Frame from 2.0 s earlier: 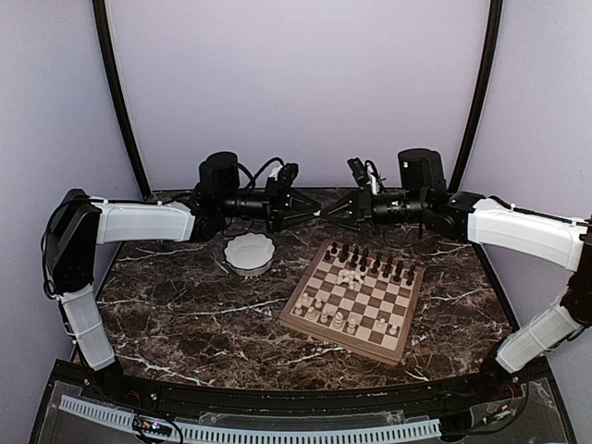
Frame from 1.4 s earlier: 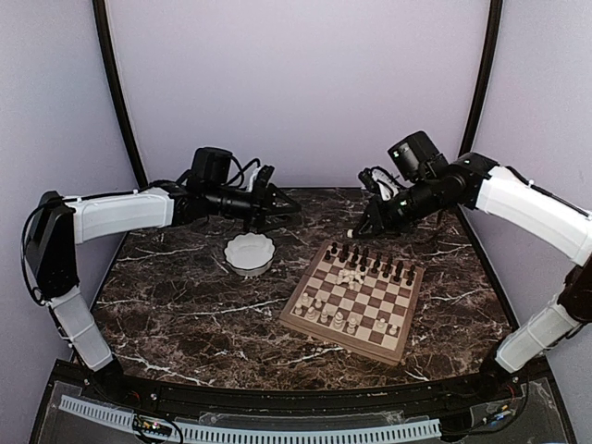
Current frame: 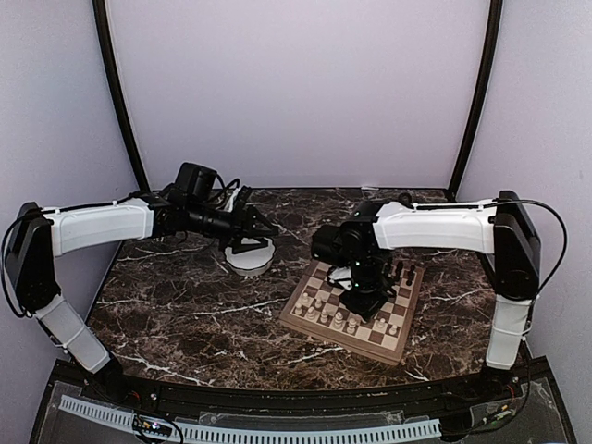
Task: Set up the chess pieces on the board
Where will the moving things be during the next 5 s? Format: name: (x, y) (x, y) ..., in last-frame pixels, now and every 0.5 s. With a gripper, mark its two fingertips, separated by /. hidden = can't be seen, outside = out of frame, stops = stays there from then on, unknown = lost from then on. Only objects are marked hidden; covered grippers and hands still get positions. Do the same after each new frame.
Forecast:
white pawn: hidden hidden hidden hidden hidden hidden (357, 276) hidden hidden (340, 275) (315, 249)
robot's left gripper: (267, 243)/(277, 232) (267, 243)/(276, 232) (267, 244)/(277, 232) (268, 245)/(278, 233) (270, 249)/(280, 237) (273, 240)/(283, 229) (272, 234)/(282, 224) (270, 237)/(281, 227) (270, 237)/(281, 227) (283, 239)/(292, 229) (303, 256)/(309, 243)
robot's right gripper: (369, 319)/(371, 317) (369, 321)/(372, 319) (371, 323)/(374, 321) (371, 322)/(373, 320) (365, 322)/(371, 315) (365, 288)/(373, 282) (361, 278)/(368, 274) (359, 282)/(365, 278) (364, 284)/(366, 283) (346, 273)/(348, 271) (318, 254)/(320, 253)

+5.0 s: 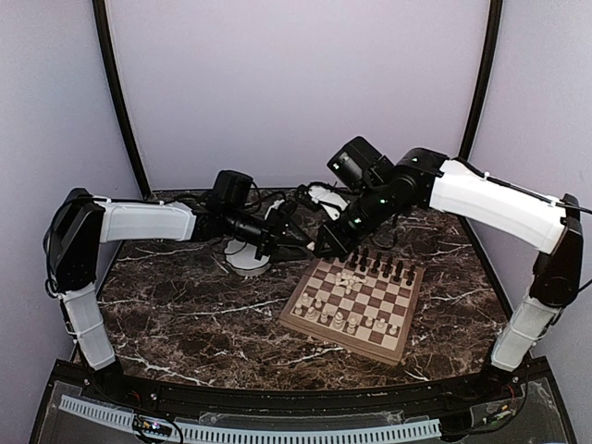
white pawn: (313, 247) (312, 249) (312, 248) (313, 226) (314, 197) (315, 195) (314, 195) (314, 196) (329, 216) hidden hidden
robot's left gripper: (306, 257)/(311, 244) (309, 253)/(313, 240) (313, 251)/(315, 243) (312, 237)/(313, 233) (313, 196)/(312, 190) (314, 198)/(313, 192) (315, 198)/(314, 192) (316, 199)/(315, 193) (292, 203)/(293, 188) (255, 223)/(262, 210) (251, 228)/(259, 215)
robot's right gripper: (316, 254)/(318, 252) (315, 256)/(317, 254) (317, 254)/(319, 252) (320, 242)/(329, 236) (326, 208)/(338, 201) (313, 204)/(324, 198) (314, 203)/(321, 199) (315, 200)/(318, 199) (331, 217)/(334, 215) (352, 291)/(354, 289) (356, 307)/(359, 304)

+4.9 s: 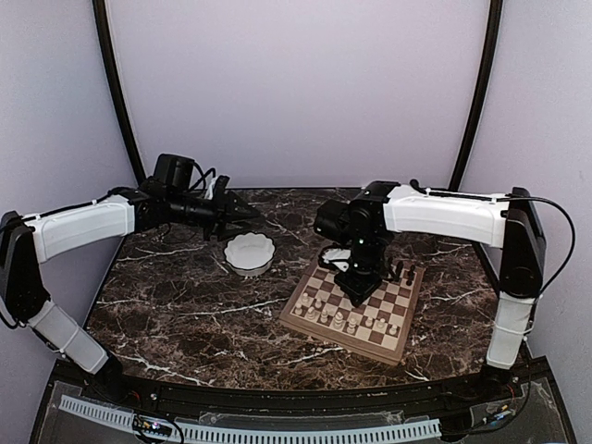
robot's right gripper: (356, 304)/(358, 302) (356, 314)/(359, 312) (357, 317)/(359, 315) (357, 319)/(359, 316) (356, 320)/(362, 314) (356, 318)/(362, 312) (363, 266)/(369, 262) (355, 270)/(360, 267) (357, 279)/(364, 275) (358, 287)/(363, 283) (357, 290)/(360, 289)

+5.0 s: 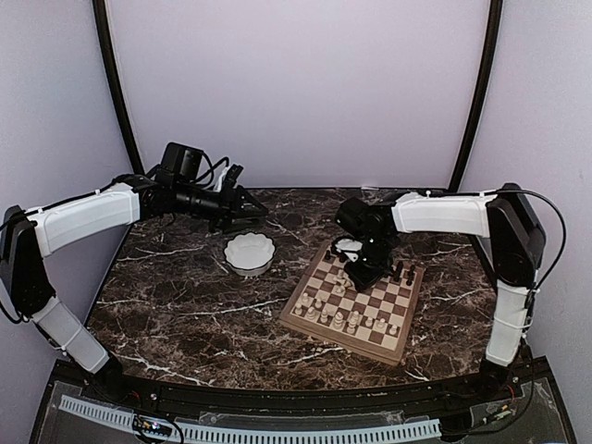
white knight: (347, 277) (340, 270) (333, 259) (330, 256) (330, 258) (330, 257) (329, 261) (321, 254) hidden hidden hidden
white chess piece: (340, 288) (340, 281) (337, 271) (334, 267) (334, 267) (336, 269) (322, 281) (318, 285) hidden hidden hidden
white pawn: (339, 281) (337, 275) (333, 268) (329, 266) (328, 267) (328, 270) (314, 283) (310, 287) (310, 287) hidden hidden
robot's left gripper: (259, 223)/(268, 213) (270, 235)/(278, 225) (292, 260)/(301, 249) (315, 266)/(321, 253) (322, 261)/(326, 252) (327, 255)/(328, 252) (325, 262)/(326, 259) (314, 250)/(316, 249) (351, 284)/(353, 286) (384, 325)/(385, 329) (373, 327)/(375, 330)
robot's right gripper: (358, 289)/(361, 288) (352, 283)/(354, 281) (345, 273)/(348, 271) (342, 270)/(344, 268) (341, 271)/(343, 269) (343, 272)/(345, 270) (365, 293)/(367, 291) (371, 296)/(373, 294) (372, 296)/(375, 294) stops

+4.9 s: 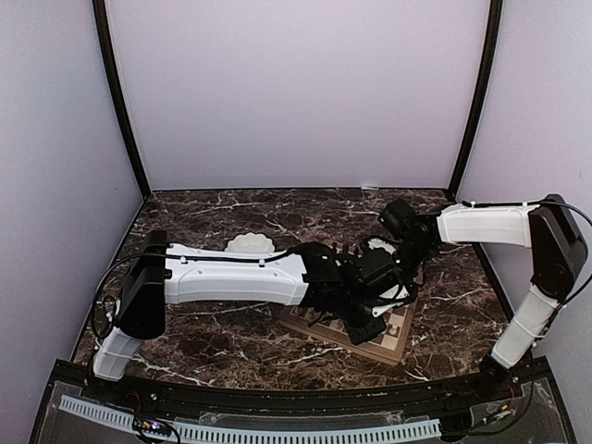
white pawn: hidden hidden hidden hidden hidden (361, 248) (341, 249) (335, 255) (332, 253) (330, 241) (329, 213)
robot's left gripper: (373, 326)/(375, 330) (375, 330)/(377, 334) (378, 329)/(380, 332) (378, 328)/(382, 335) (376, 307)/(383, 320) (314, 201)/(328, 206) (327, 256)/(336, 250) (325, 255)/(333, 247) (329, 253)/(333, 246) (330, 248)/(332, 244) (321, 203)/(322, 198)
robot's right gripper: (375, 292)/(377, 291) (374, 292)/(377, 292) (374, 293)/(376, 292) (374, 293)/(376, 292) (373, 289)/(375, 288) (366, 257)/(368, 256) (341, 255)/(343, 253) (338, 264)/(340, 261) (335, 260)/(337, 258) (333, 254)/(336, 252) (360, 205)/(370, 204)

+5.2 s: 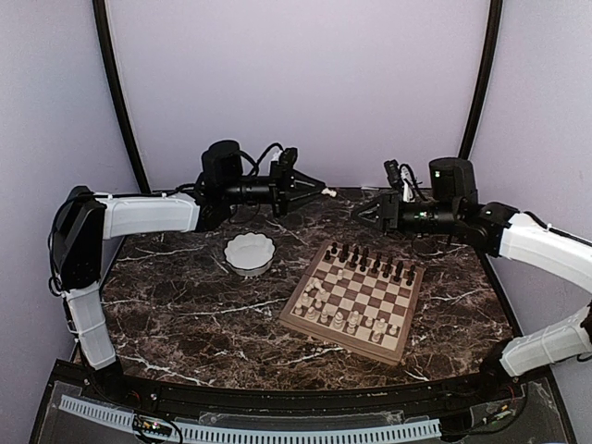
white pawn: (329, 192) (326, 192) (326, 191) (327, 194) (335, 211) (352, 258) hidden hidden (343, 313) stops
robot's left gripper: (323, 193)/(323, 188) (322, 194)/(322, 189) (322, 193)/(322, 188) (325, 197)/(325, 192) (310, 207)/(315, 195) (260, 210)/(271, 201) (255, 220)/(267, 212) (255, 221)/(267, 213) (255, 222)/(267, 213) (255, 223)/(267, 214) (252, 234)/(264, 227)
robot's right gripper: (352, 214)/(361, 219) (331, 195)/(335, 203) (332, 189)/(333, 194) (330, 192)/(331, 196) (338, 194)/(340, 196) (349, 273)/(352, 272) (343, 299)/(345, 297) (341, 309)/(344, 307) (341, 312)/(344, 309) (338, 309)/(345, 303) (323, 285)/(330, 281)

